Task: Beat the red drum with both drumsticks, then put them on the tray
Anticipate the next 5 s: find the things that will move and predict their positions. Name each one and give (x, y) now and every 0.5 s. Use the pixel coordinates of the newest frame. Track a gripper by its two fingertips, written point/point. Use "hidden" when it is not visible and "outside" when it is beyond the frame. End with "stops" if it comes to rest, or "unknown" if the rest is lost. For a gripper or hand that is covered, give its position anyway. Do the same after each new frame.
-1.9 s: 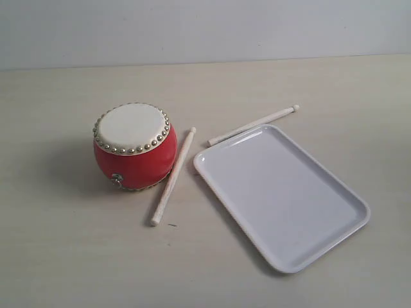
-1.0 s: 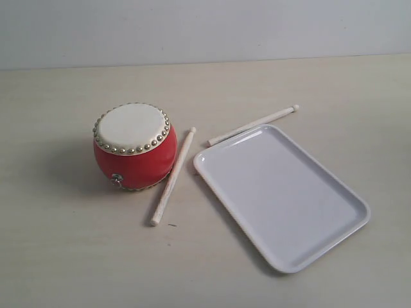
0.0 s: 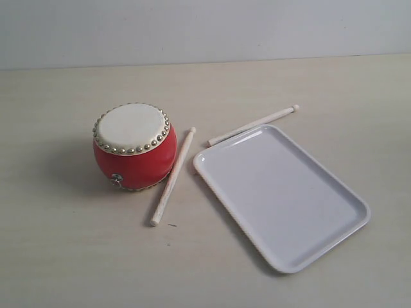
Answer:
robot's left gripper: outside outside (46, 109)/(46, 109) (106, 155)/(110, 155) (138, 196)/(159, 199) (143, 216)/(169, 220) (147, 220)/(170, 225) (150, 224)/(172, 229) (154, 219)/(176, 225) stops

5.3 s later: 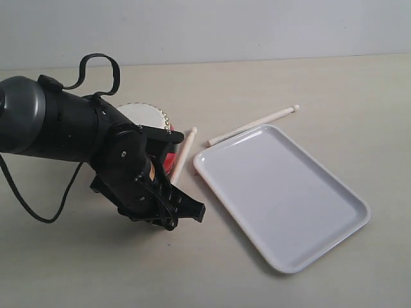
wooden drumstick: (175, 176) (178, 177) (111, 143) (45, 109) (43, 103) (40, 98) (38, 92) (37, 83) (36, 75) (35, 71) (35, 71)
robot's left gripper: (156, 221)/(177, 227) (158, 222)/(169, 225) (101, 178)/(114, 181) (20, 196)/(33, 198) (14, 195)/(27, 199) (15, 192)/(28, 195) (16, 176)/(29, 180) (16, 167)/(29, 171) (21, 152)/(34, 156) stops
robot's right gripper: outside outside outside outside (301, 60)/(301, 61) (317, 53)/(319, 54) (275, 81)/(285, 86) (277, 89)/(290, 96) (277, 98)/(297, 110) (266, 103)/(284, 116) (266, 109)/(282, 122)

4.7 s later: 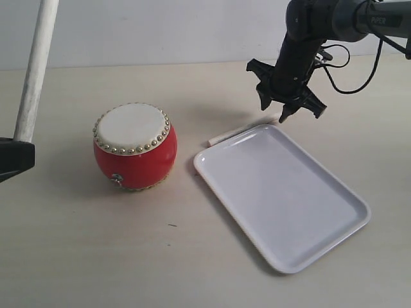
wooden drumstick: (254, 125) (254, 125) (254, 125) (255, 126) (253, 115) (248, 92) (230, 152) (212, 212) (202, 247) (208, 251) (207, 249)
white rectangular tray: (281, 198) (281, 198) (281, 198) (287, 202) (293, 207) stops
robot's left gripper: (21, 151)/(34, 154) (21, 151)/(34, 154) (21, 151)/(34, 154) (22, 150)/(34, 154) (20, 153)/(33, 157) (10, 150)/(23, 154) outside/(9, 161) outside stops
robot's right gripper: (266, 108)/(284, 121) (265, 107)/(282, 120) (265, 112)/(281, 125) (266, 116)/(275, 123) (263, 108)/(269, 113) (267, 63)/(274, 68) (239, 76)/(250, 75) (197, 174)/(209, 171) (180, 213)/(192, 211) (188, 223)/(199, 220) (186, 219)/(197, 216)

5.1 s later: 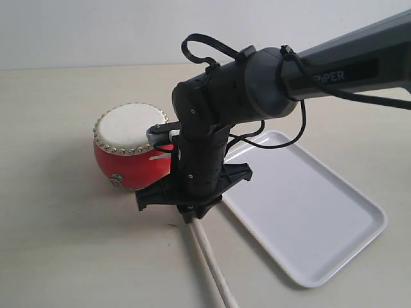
wooden drumstick: hidden hidden hidden hidden hidden hidden hidden (76, 126) (44, 145) (35, 148) (51, 159)
wooden drumstick: (206, 248) (205, 249) (205, 248) (205, 248) (206, 248) (207, 248) (217, 234) (263, 163) (236, 138) (190, 144) (170, 114)
robot's left gripper: outside outside outside outside outside outside outside (10, 185)/(22, 195) (10, 230)/(23, 233) outside/(4, 217) outside/(8, 212)
robot's right gripper: (186, 220)/(197, 216) (185, 223)/(200, 219) (199, 226)/(222, 216) (217, 292)/(240, 277) (211, 294)/(234, 281) (213, 296)/(231, 286) (219, 281)/(232, 274) (280, 209)/(293, 202) (255, 173)/(265, 165) (205, 194)/(217, 190) (202, 217)/(213, 213)

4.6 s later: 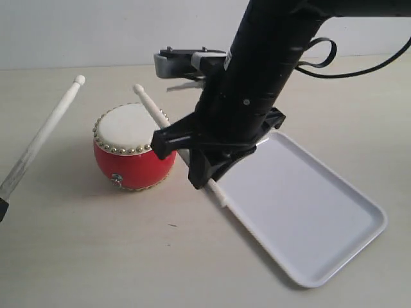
wooden drumstick: (33, 149) (56, 162) (58, 154) (41, 135) (56, 148) (75, 161) (73, 171) (56, 143) hidden (73, 200) (15, 117)
wooden drumstick: (180, 146) (167, 106) (168, 102) (177, 124) (168, 99) (161, 68) (154, 49) (160, 72) (168, 168) (145, 63) (155, 138)
robot's left gripper: outside/(5, 216) outside/(9, 212) (27, 235)/(37, 240) outside (30, 240)/(40, 245) outside (7, 229)/(18, 233) (45, 238)/(55, 241) outside (39, 264)/(49, 268) (17, 205)/(28, 209)
robot's right gripper: (194, 184)/(206, 180) (198, 212)/(209, 207) (173, 128)/(186, 125) (212, 225)/(222, 220) (175, 123)/(187, 120) (196, 199)/(207, 194) (163, 138)/(176, 133) (160, 91)/(174, 87) (180, 224)/(190, 219) (143, 96)/(157, 92) (166, 182)/(177, 177)

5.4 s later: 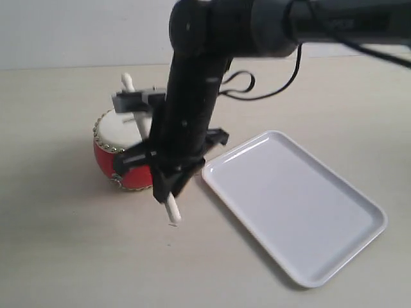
wooden drumstick: hidden (68, 164) (8, 90) hidden hidden (80, 145) (78, 134) (59, 115) (39, 96) (27, 85) (27, 85)
wooden drumstick: (151, 148) (135, 22) (152, 92) (158, 143) (167, 162) (176, 70) (206, 57) (242, 101) (279, 144) (302, 177) (307, 181)
robot's left gripper: outside (54, 261)/(63, 265) outside outside outside (58, 247)/(67, 250) (62, 188)/(71, 191) (46, 158)/(57, 161) (45, 163)/(56, 166) (44, 169)/(55, 172) (44, 169)/(55, 173)
robot's right gripper: (160, 201)/(170, 197) (136, 48)/(150, 45) (171, 201)/(181, 196) (166, 195)/(177, 191) (170, 225)/(180, 222) (171, 118)/(184, 115) (213, 98)/(224, 93) (300, 175)/(310, 170) (323, 195)/(330, 188) (331, 215)/(338, 207) (337, 216)/(343, 208)

